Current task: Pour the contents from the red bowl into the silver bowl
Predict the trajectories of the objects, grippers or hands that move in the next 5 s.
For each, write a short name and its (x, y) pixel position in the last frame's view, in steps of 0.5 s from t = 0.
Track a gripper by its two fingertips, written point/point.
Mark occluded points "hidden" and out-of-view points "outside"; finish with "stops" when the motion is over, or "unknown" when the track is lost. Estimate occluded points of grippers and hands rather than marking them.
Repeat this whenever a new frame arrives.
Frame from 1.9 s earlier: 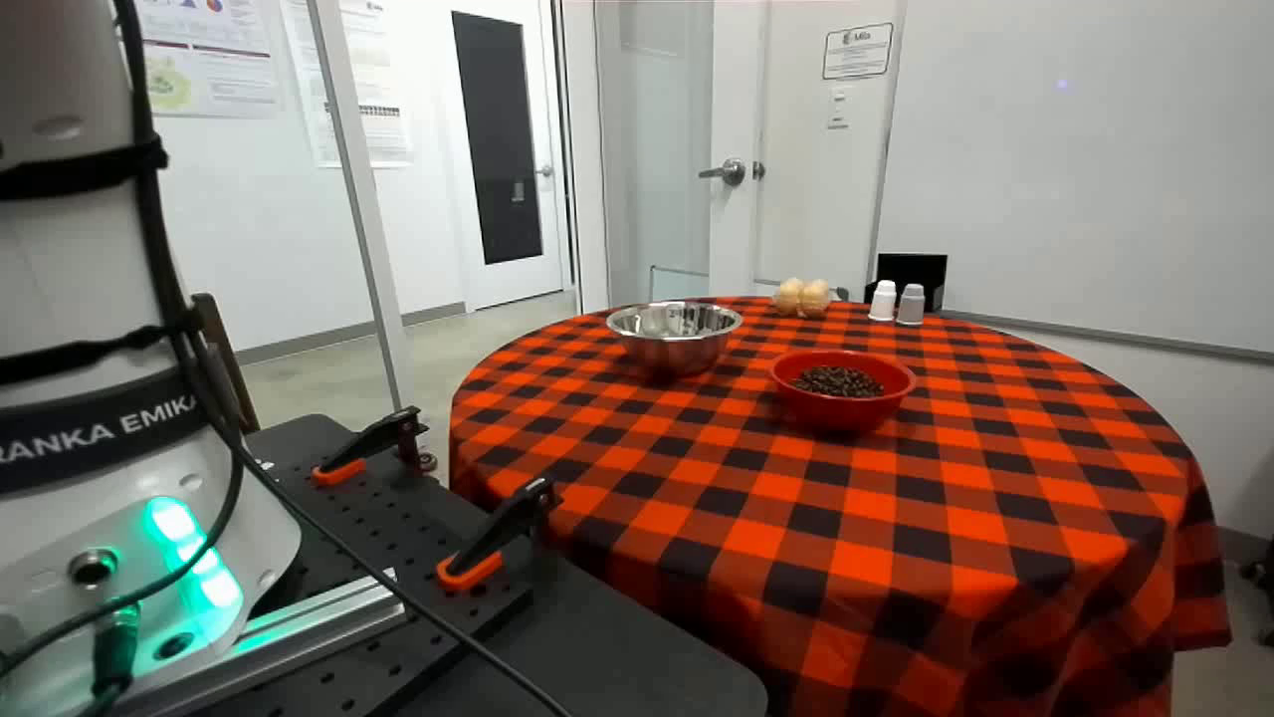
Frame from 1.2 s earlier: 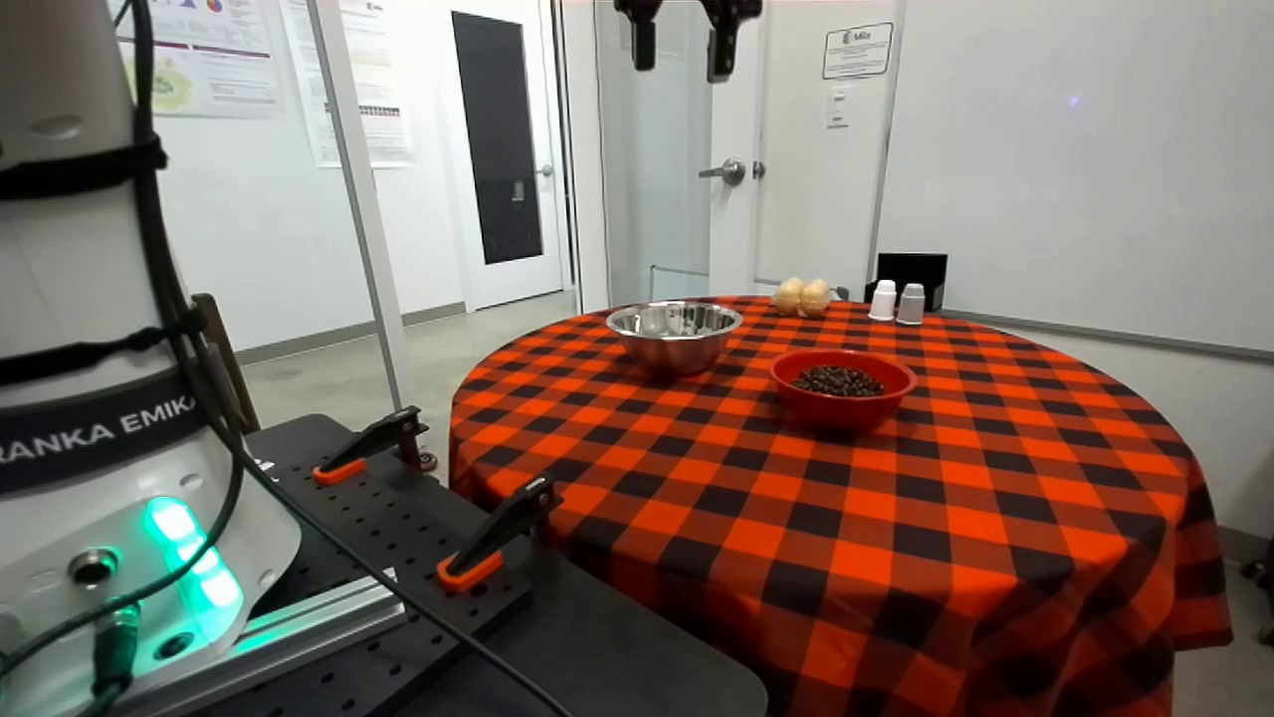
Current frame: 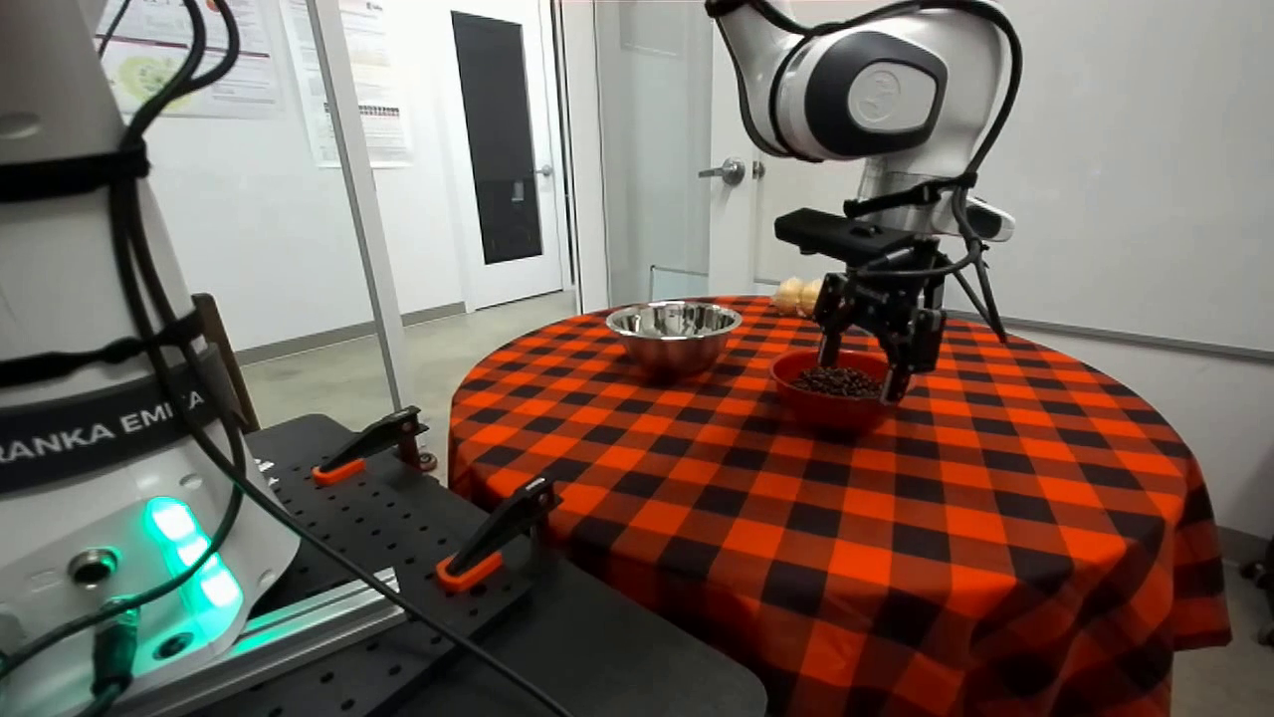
red bowl: (842, 390) (841, 390) (828, 384) (830, 376) (828, 333) (796, 266) (739, 257) (719, 276) (715, 272) (717, 255) (716, 237)
dark brown beans: (836, 382) (835, 382) (826, 376) (828, 366) (830, 325) hidden hidden hidden hidden (691, 313) (690, 308)
gripper: (885, 403)/(827, 369) (911, 423)/(864, 390) (862, 423)/(849, 413) (864, 403)/(861, 400) (868, 362)/(865, 359) (848, 279)/(843, 277) (791, 261)/(787, 261) (773, 277)/(768, 278) (752, 254)/(748, 256) (755, 218)/(752, 222) (750, 199)/(747, 203)

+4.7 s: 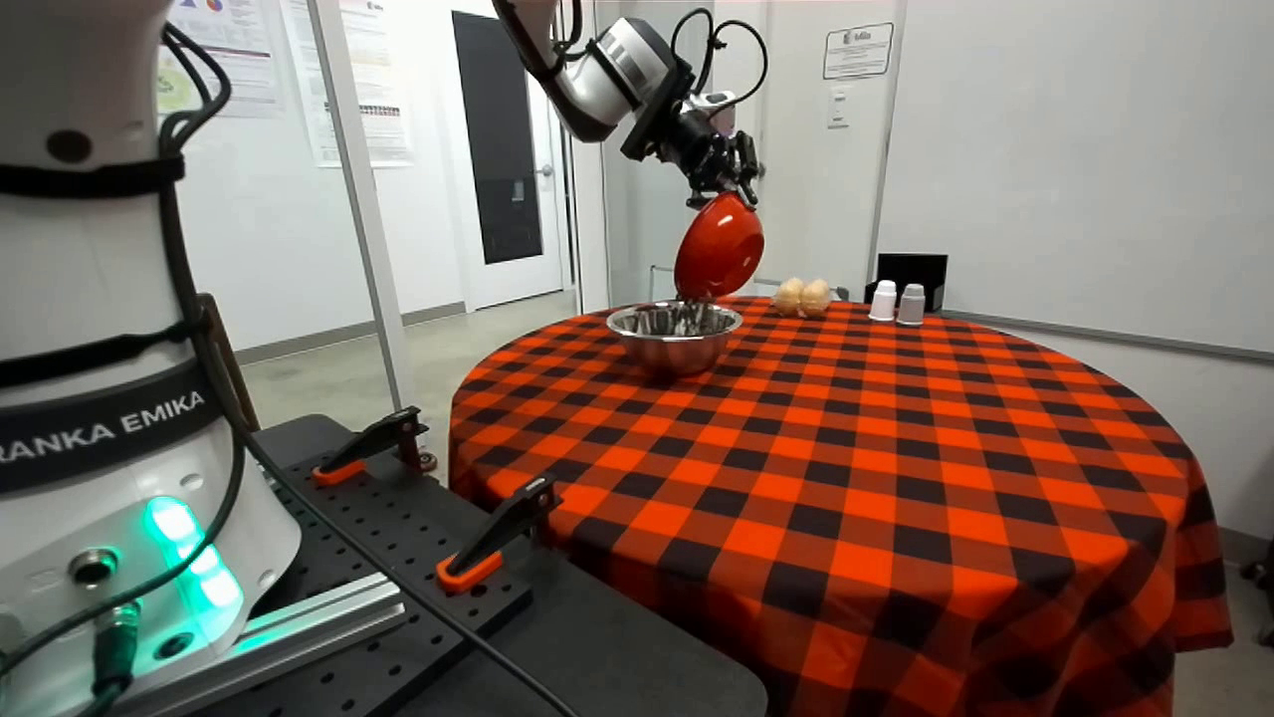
red bowl: (719, 247) (714, 229) (709, 211) (707, 192) (698, 195) (699, 193) (711, 211) (752, 211) (780, 275) (821, 322) (812, 355)
dark brown beans: (691, 313) (690, 304) (689, 295) (698, 282) hidden hidden hidden hidden hidden hidden hidden
gripper: (756, 206)/(753, 210) (746, 189)/(744, 194) (734, 158)/(732, 163) (723, 131)/(722, 136) (717, 132)/(716, 137) (733, 144)/(731, 148) (764, 181)/(760, 184) (813, 200)/(808, 201) (831, 288)/(827, 287) (860, 353)/(856, 350) (885, 392)/(882, 389)

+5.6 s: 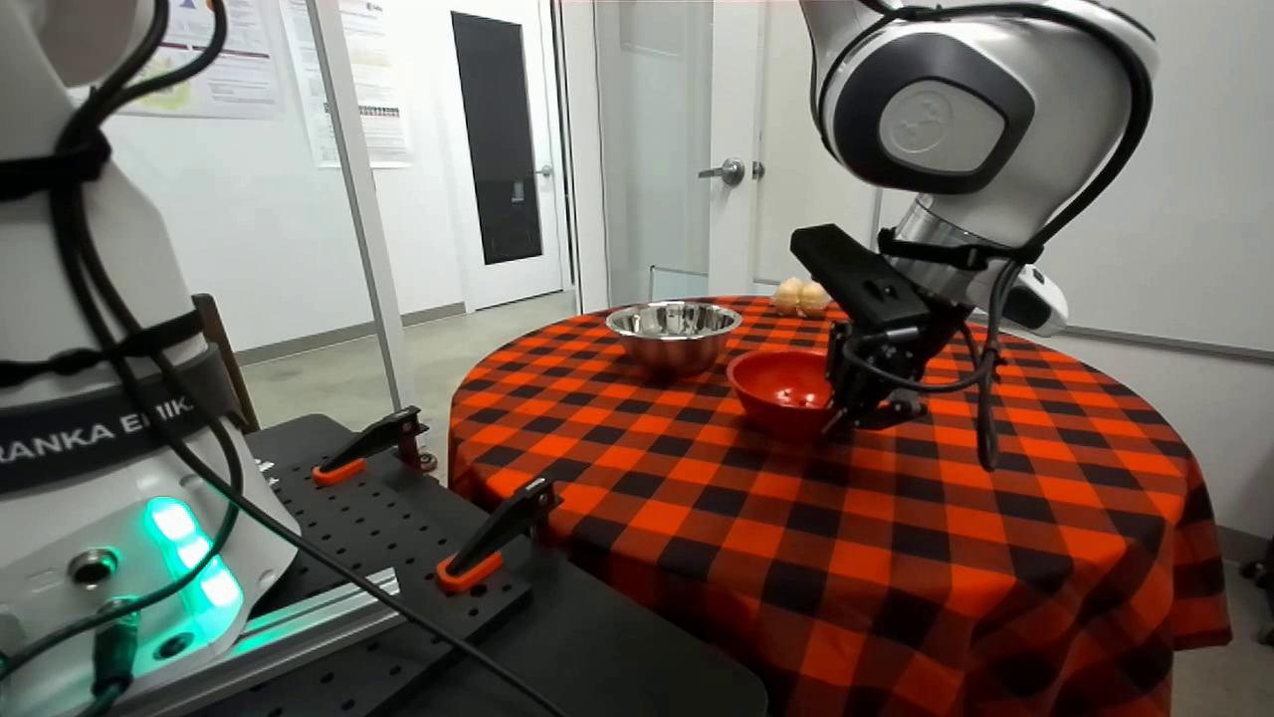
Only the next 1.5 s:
gripper: (829, 442)/(826, 436) (818, 455)/(792, 413) (804, 332)/(750, 279) (787, 151)/(719, 134)

